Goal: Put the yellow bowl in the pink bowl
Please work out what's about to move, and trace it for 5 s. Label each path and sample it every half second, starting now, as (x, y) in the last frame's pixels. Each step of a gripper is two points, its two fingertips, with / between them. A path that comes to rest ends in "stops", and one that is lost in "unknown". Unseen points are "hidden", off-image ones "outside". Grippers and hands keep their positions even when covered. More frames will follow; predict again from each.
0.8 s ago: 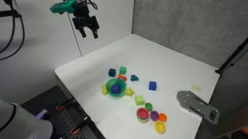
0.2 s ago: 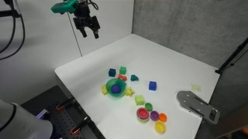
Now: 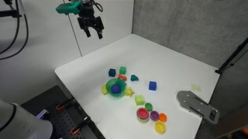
gripper: (101, 39)/(90, 37) (116, 44)/(105, 40) (131, 55)/(121, 49) (145, 65)/(135, 57) (157, 80)/(148, 69) (161, 89)/(153, 76) (163, 98)/(155, 83) (168, 122)/(161, 104) (165, 133)/(160, 115) outside/(162, 122) outside/(161, 125)

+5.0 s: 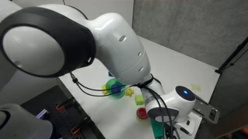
stack of bowls with pink bowl on top: (143, 115) (143, 115) (143, 115) (143, 115) (143, 115) (140, 112) hidden hidden (140, 110) stops
gripper: outside/(161, 125) outside/(159, 127) (161, 137)/(159, 133) (163, 134)/(163, 132) (155, 126)/(155, 124) (148, 116)/(147, 114) (144, 111)/(144, 109) (141, 110)/(141, 109) (140, 110)/(139, 108) (141, 113)/(138, 105) (142, 108)/(136, 97)

